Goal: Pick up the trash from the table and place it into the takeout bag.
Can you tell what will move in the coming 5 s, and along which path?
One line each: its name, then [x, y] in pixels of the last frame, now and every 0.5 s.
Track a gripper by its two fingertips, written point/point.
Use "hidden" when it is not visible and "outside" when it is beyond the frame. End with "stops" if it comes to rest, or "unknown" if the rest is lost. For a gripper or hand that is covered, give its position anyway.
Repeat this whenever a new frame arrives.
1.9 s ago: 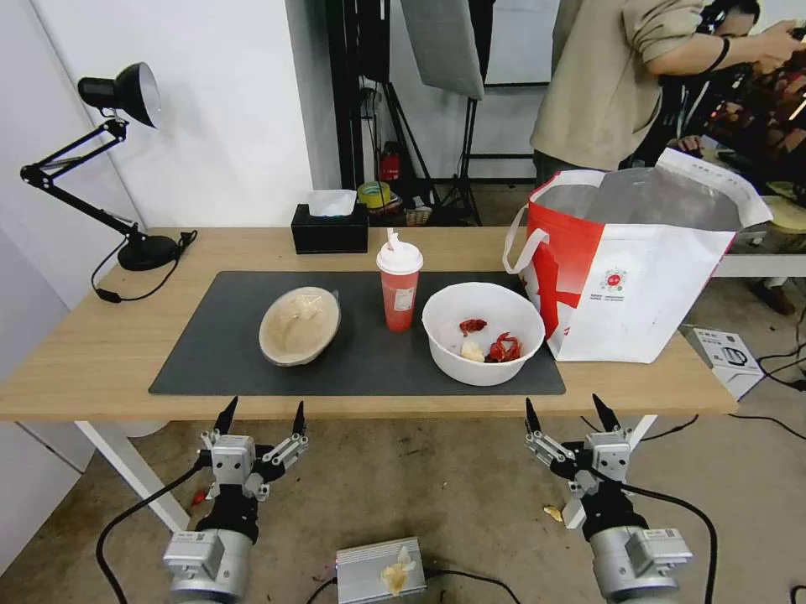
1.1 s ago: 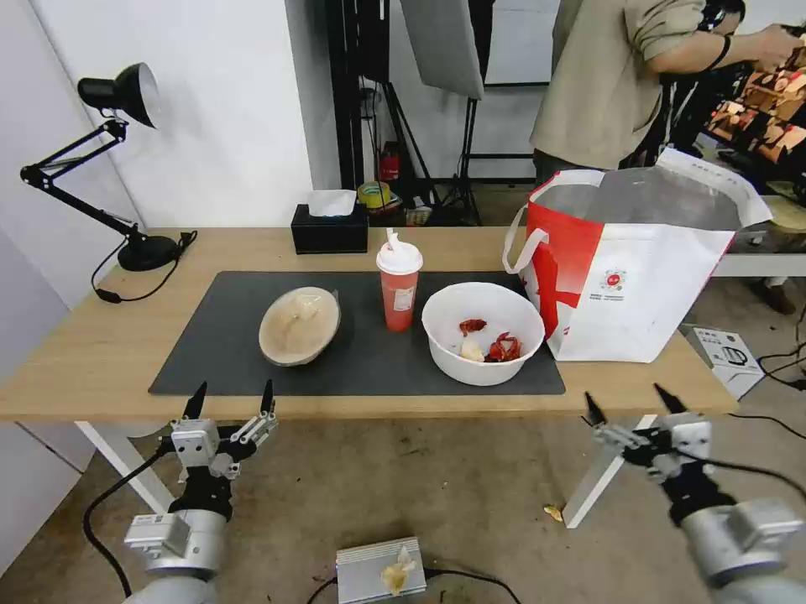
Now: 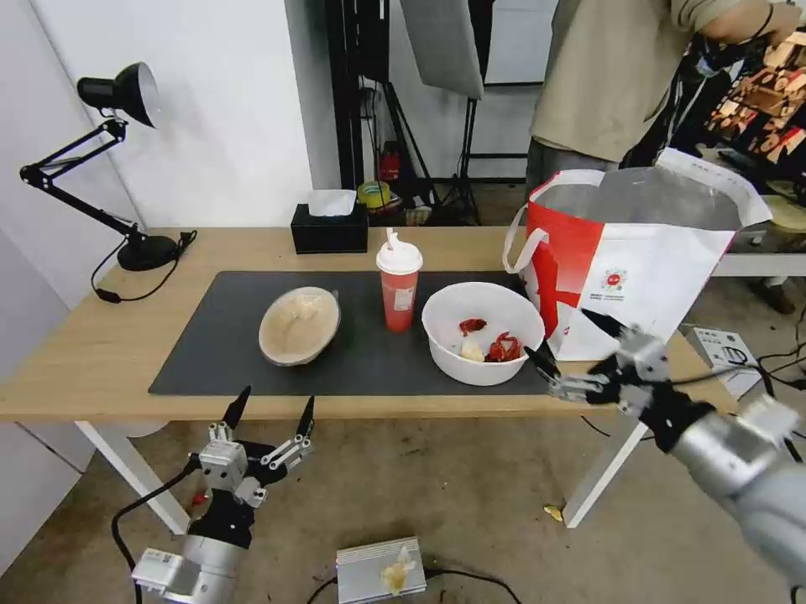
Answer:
robot's left gripper: [247, 391]/[313, 401] [255, 400]/[320, 410] [256, 401]/[322, 410] [252, 404]/[318, 412] [254, 410]/[317, 417] [255, 416]/[318, 424] [256, 418]/[319, 425] [258, 420]/[320, 427] [260, 424]/[322, 430] stops
robot's right gripper: [585, 313]/[528, 350] [545, 253]/[498, 299] [543, 268]/[502, 309] [508, 267]/[470, 301] [481, 289]/[447, 320] [460, 309]/[428, 337] [465, 318]/[432, 346] [471, 328]/[436, 355] [473, 334]/[438, 362] [461, 341]/[445, 354] [455, 348]/[455, 348]

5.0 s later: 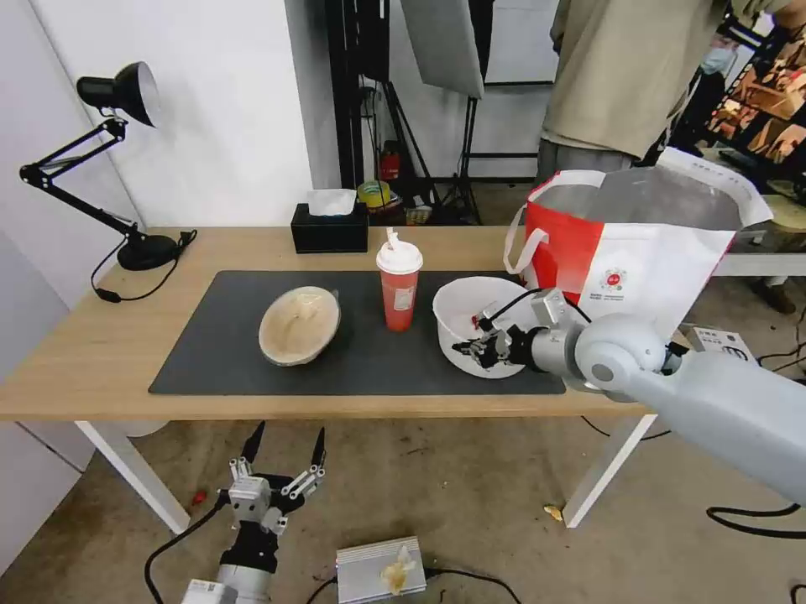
white plastic bowl with food scraps: [492, 327] [500, 328] [507, 331] [505, 336] [516, 303] [554, 238] [635, 145] [697, 114] [726, 123] [699, 130] [681, 139]
robot's left gripper: [262, 427]/[323, 432] [258, 429]/[321, 435] [254, 434]/[316, 440] [255, 431]/[318, 438] [258, 432]/[320, 440] [258, 432]/[320, 441] [263, 433]/[323, 443] [264, 433]/[324, 444] [268, 439]/[328, 452] [265, 445]/[326, 457] [269, 449]/[329, 460]
robot's right gripper: [455, 348]/[455, 348] [461, 344]/[460, 344] [467, 345]/[467, 345] [455, 361]/[455, 361] [466, 349]/[466, 350] [499, 284]/[499, 284] [574, 183]/[573, 183] [646, 136]/[646, 136] [666, 155]/[666, 155] [636, 152]/[636, 153] [624, 160]/[624, 160]

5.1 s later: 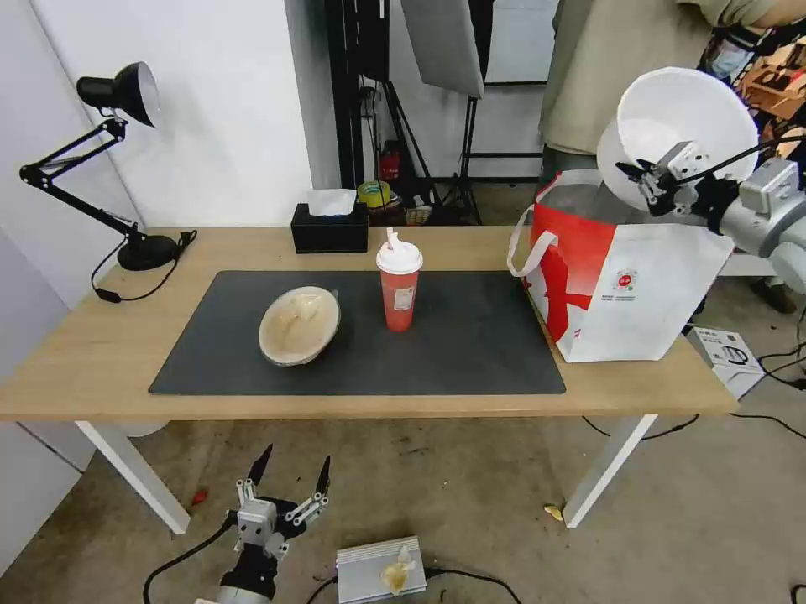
white plastic bowl with food scraps: [678, 141] [670, 154] [667, 164] [664, 171] [659, 177] [656, 180] hidden hidden hidden hidden hidden
robot's left gripper: [269, 450]/[329, 461] [267, 453]/[327, 463] [270, 455]/[329, 466] [269, 456]/[329, 468] [271, 457]/[330, 468] [271, 458]/[330, 469] [271, 458]/[330, 468] [271, 458]/[330, 468] [270, 455]/[330, 466] [266, 440]/[329, 452] [251, 410]/[321, 424]
robot's right gripper: [621, 162]/[621, 163] [613, 176]/[613, 176] [612, 186]/[612, 186] [611, 190]/[611, 190] [607, 194]/[607, 194] [615, 186]/[598, 202] [632, 174]/[591, 213] [639, 172]/[590, 217] [648, 159]/[595, 206] [672, 121]/[605, 166] [715, 50]/[623, 102]

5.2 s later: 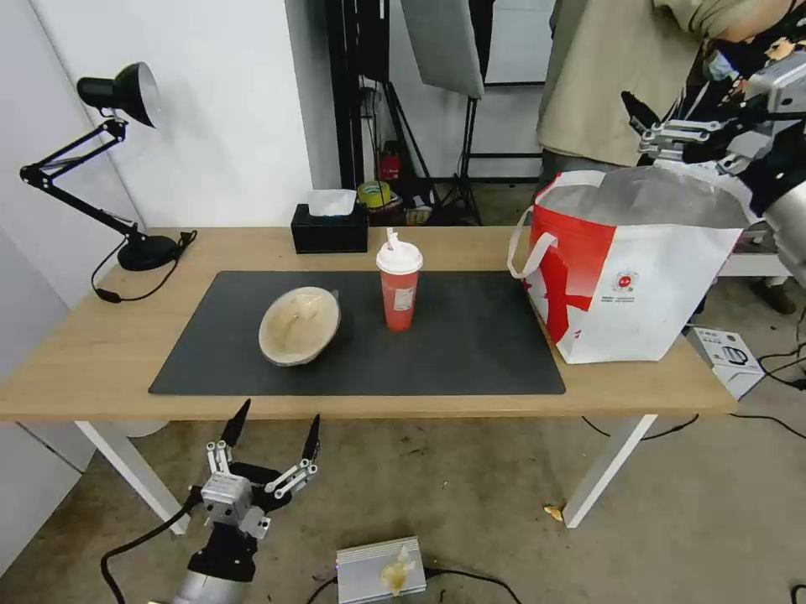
robot's left gripper: [247, 405]/[318, 420] [221, 400]/[298, 409] [212, 397]/[291, 405] [211, 388]/[288, 396] [212, 382]/[288, 391] [216, 386]/[292, 396] [217, 392]/[293, 402] [232, 400]/[305, 413] [223, 406]/[298, 415] [215, 411]/[291, 418] [205, 419]/[282, 423]
robot's right gripper: [719, 42]/[624, 95] [650, 130]/[568, 164] [599, 231]/[530, 261] [570, 301]/[507, 337] [560, 348]/[499, 387] [553, 363]/[492, 404] [545, 359]/[486, 401] [545, 353]/[489, 388] [522, 340]/[472, 373] [488, 328]/[444, 355] [457, 316]/[415, 340]

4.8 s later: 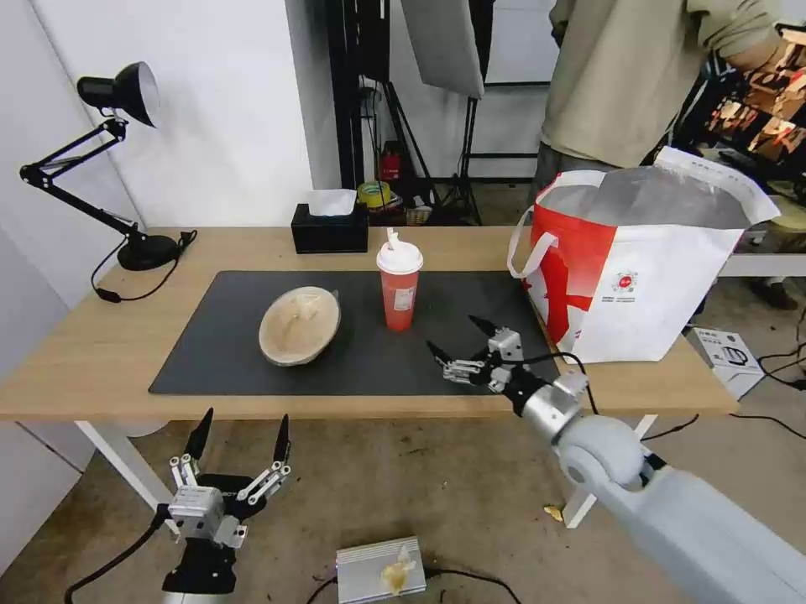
robot's left gripper: [208, 415]/[286, 420] [205, 419]/[282, 423] [210, 422]/[285, 426] [210, 424]/[284, 428] [211, 426]/[284, 430] [211, 427]/[284, 431] stops
robot's right gripper: [469, 317]/[427, 343] [449, 314]/[409, 337] [441, 302]/[402, 324] [432, 300]/[393, 320] [424, 295]/[385, 314] [421, 291]/[382, 309] [423, 289]/[384, 306] [423, 288]/[385, 304] [423, 288]/[385, 304] [417, 289]/[388, 301] [409, 291]/[399, 295]

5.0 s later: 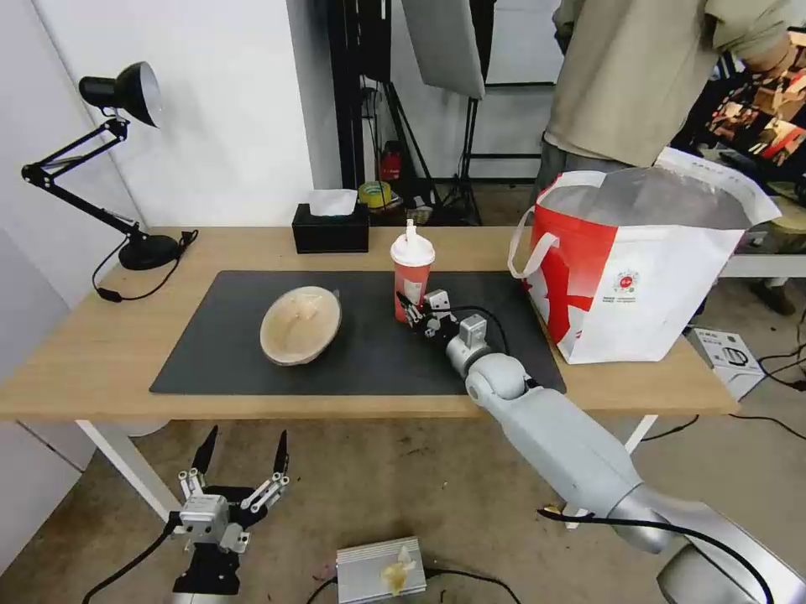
red cup with white lid: [411, 274] [417, 254] [427, 218] [480, 141] [597, 67] [686, 69] [691, 120] [665, 140] [655, 147] [646, 167] [633, 199]
robot's left gripper: [214, 432]/[285, 435] [213, 431]/[284, 434] [214, 428]/[286, 432] [221, 422]/[293, 429] [224, 418]/[298, 431] [226, 403]/[303, 421] [226, 397]/[305, 418] [224, 398]/[304, 418] [225, 402]/[305, 420] stops
robot's right gripper: [409, 291]/[399, 295] [411, 271]/[408, 272] [417, 241]/[414, 243] [464, 172]/[461, 174] [568, 116]/[566, 118] [678, 112]/[675, 115] [700, 142]/[697, 145] [685, 152]/[683, 156] [686, 153]/[684, 156] [677, 164]/[675, 167] [679, 167]/[666, 195]

